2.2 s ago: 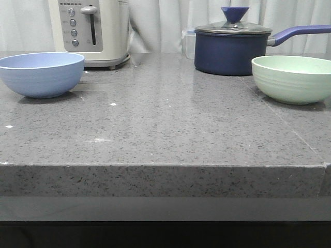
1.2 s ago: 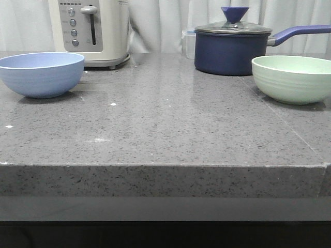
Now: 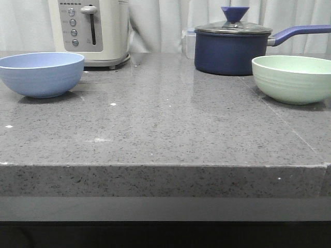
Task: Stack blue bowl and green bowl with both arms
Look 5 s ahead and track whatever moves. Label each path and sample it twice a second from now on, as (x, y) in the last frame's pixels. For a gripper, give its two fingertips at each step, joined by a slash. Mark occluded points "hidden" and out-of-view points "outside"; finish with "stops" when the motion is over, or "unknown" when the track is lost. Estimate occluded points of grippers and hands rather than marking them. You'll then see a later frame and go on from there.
green bowl: (296, 80) (296, 80) (296, 80) (296, 80) (296, 80) (296, 80) (276, 71) (202, 46) (177, 77) stops
right gripper: outside outside outside outside outside (324, 76)/(330, 81) (303, 69)/(309, 72) (227, 43)/(235, 46) (203, 74)/(210, 77) (207, 53)/(224, 56) (232, 38)/(245, 41)

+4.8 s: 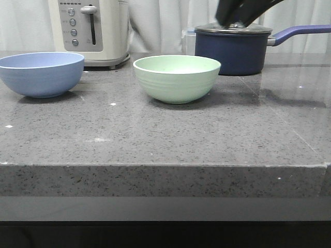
blue bowl: (41, 74) (41, 74) (41, 74) (41, 74) (41, 74) (41, 74) (41, 74) (43, 61) (107, 27) (166, 28) (181, 44)
left gripper: outside outside outside outside outside (24, 58)/(17, 60) (31, 70)/(19, 73) (23, 57)/(13, 61) (87, 21)/(77, 25) (143, 22)/(134, 27) (158, 39)/(148, 43)
right gripper: (221, 25)/(238, 28) (246, 56)/(254, 60) (231, 73)/(240, 78) (224, 80)/(234, 86) stops

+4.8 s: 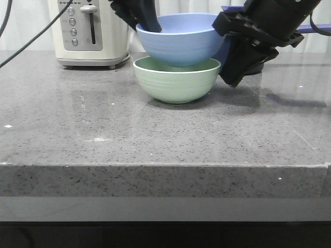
blue bowl: (182, 39) (180, 51) (178, 56) (177, 61) stops
left gripper: (159, 35)/(149, 39) (157, 44)/(147, 48) outside outside outside outside outside outside outside outside outside
right gripper: (224, 80)/(234, 86) (224, 80)/(234, 86) (224, 80)/(234, 86) (224, 80)/(234, 86) (230, 77)/(240, 83) (255, 59)/(265, 65) outside outside outside outside outside

